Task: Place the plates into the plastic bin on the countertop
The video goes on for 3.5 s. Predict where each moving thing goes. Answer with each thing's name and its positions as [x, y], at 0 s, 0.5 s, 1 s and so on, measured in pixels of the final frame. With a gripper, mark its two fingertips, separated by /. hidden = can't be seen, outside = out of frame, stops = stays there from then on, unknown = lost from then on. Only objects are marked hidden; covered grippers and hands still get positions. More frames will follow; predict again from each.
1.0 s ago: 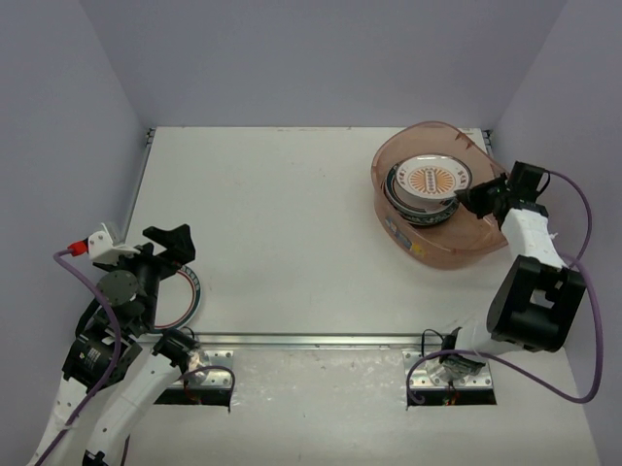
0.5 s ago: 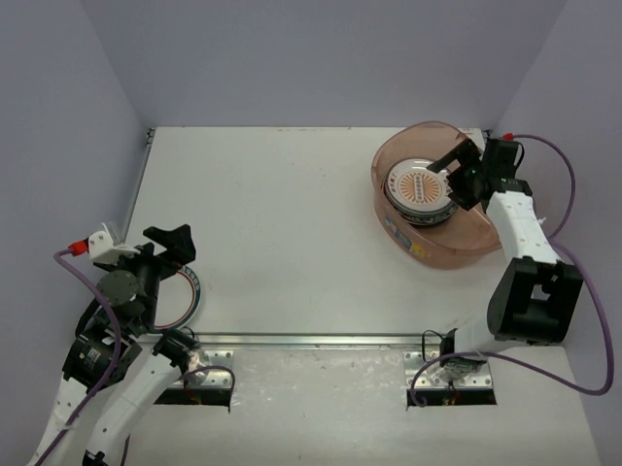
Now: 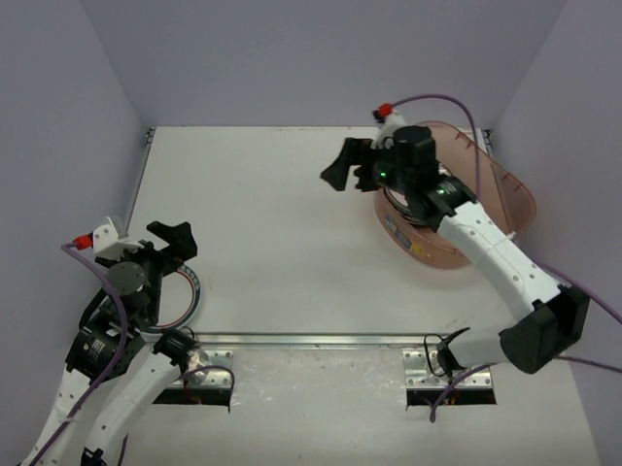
white plate with green and red rim: [166, 297] [166, 297] [166, 297] [176, 286] [247, 230] [381, 186] [429, 188] [422, 185]
robot's left gripper: [152, 240]/[187, 224] [143, 242]/[177, 224] [145, 241]/[179, 224] [147, 241]/[181, 224] [146, 241]/[180, 225] [155, 239]/[190, 224] [159, 237]/[195, 224] [180, 229]/[218, 220]
robot's right gripper: [323, 175]/[352, 173] [224, 262]/[246, 256] [185, 275]/[199, 277] [201, 292]/[201, 292] [314, 150]/[314, 150] [457, 178]/[457, 178] [447, 173]/[459, 201] [422, 181]/[452, 195]

